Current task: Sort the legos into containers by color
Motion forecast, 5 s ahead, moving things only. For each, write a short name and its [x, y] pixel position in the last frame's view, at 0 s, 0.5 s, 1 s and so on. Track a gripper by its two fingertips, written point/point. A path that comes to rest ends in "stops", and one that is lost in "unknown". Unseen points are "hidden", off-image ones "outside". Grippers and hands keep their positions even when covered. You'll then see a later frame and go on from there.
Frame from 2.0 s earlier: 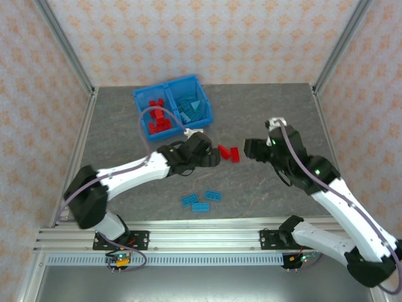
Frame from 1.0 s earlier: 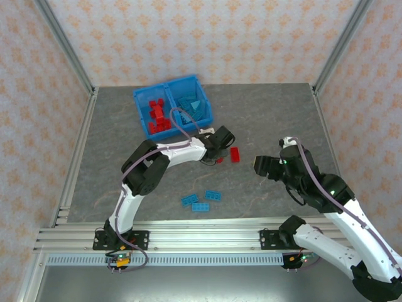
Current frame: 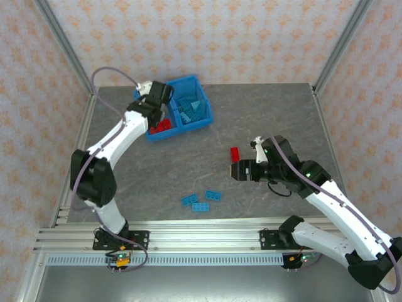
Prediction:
red lego brick: [235, 154] [235, 154] [235, 154] [235, 155] hidden hidden hidden hidden [153, 114] stops
robot's left gripper: [149, 109]/[154, 107] [143, 101]/[148, 100] [141, 97]/[150, 95] [217, 134]/[229, 133] [226, 151]/[240, 151] [227, 156]/[233, 156] [195, 126]/[201, 124] [149, 104]/[155, 102] [148, 109]/[159, 105] [158, 112]/[177, 115] [166, 171]/[171, 197]
robot's right gripper: [233, 170]/[248, 169] [235, 172]/[251, 171] [237, 170]/[253, 169] [251, 161]/[269, 164] [252, 167]/[270, 169] [250, 168]/[268, 170] [237, 175]/[253, 176] [236, 173]/[253, 174] [238, 173]/[254, 175] [220, 187]/[237, 184] [211, 204]/[224, 194]

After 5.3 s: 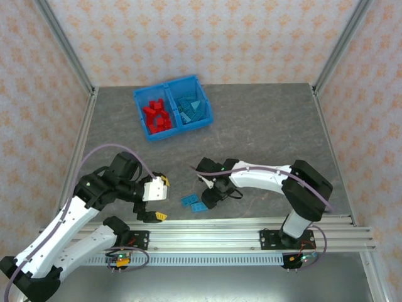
blue lego brick: hidden [209, 191] [202, 137] [198, 104] hidden [190, 111] stops
robot's left gripper: [169, 188]/[166, 215] [170, 191]/[166, 219] [164, 167]/[177, 188] [144, 154]/[167, 161] [146, 168]/[167, 163] [162, 189]/[182, 180] [178, 199]/[199, 191] [179, 202]/[197, 196] [181, 202]/[195, 199] [176, 139]/[190, 135] [179, 99]/[192, 96]
robot's right gripper: [210, 203]/[221, 194] [212, 198]/[217, 194] [209, 148]/[215, 146] [190, 108]/[196, 108] [183, 111]/[191, 110] [195, 104]/[207, 103] [225, 162]/[243, 157] [235, 171]/[253, 167] [239, 177]/[256, 174] [235, 178]/[251, 175] [239, 174]/[255, 172]

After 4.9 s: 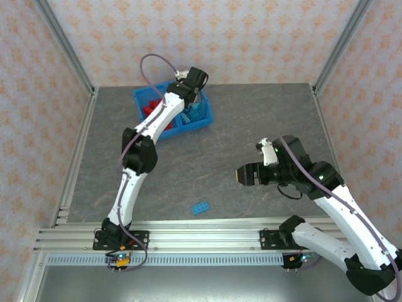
blue lego brick: [200, 208] [200, 208] [200, 208] [200, 208] [200, 208] hidden hidden [188, 117] [182, 99] stops
robot's left gripper: [179, 98]/[192, 95] [179, 96]/[196, 94] [176, 86]/[200, 89] [146, 146]/[165, 168] [152, 194]/[153, 223] [154, 199]/[153, 228] [160, 190]/[163, 218] [153, 155]/[171, 175] [150, 156]/[171, 172] [146, 153]/[169, 164] [119, 155]/[145, 155]
robot's right gripper: [238, 174]/[254, 172] [240, 174]/[257, 172] [232, 172]/[248, 171] [206, 194]/[222, 189] [195, 214]/[215, 204] [197, 213]/[211, 206] [192, 186]/[205, 181] [191, 111]/[204, 111] [182, 98]/[193, 100] [176, 93]/[191, 96] [215, 97]/[238, 97]

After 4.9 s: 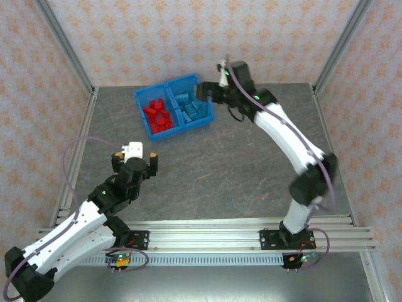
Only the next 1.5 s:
robot's left gripper: [124, 153]/[150, 154] [109, 157]/[133, 153] [116, 147]/[138, 144] [122, 142]/[144, 141]
robot's right gripper: [199, 90]/[219, 91] [263, 140]/[287, 145] [280, 141]/[301, 148] [278, 138]/[299, 146]

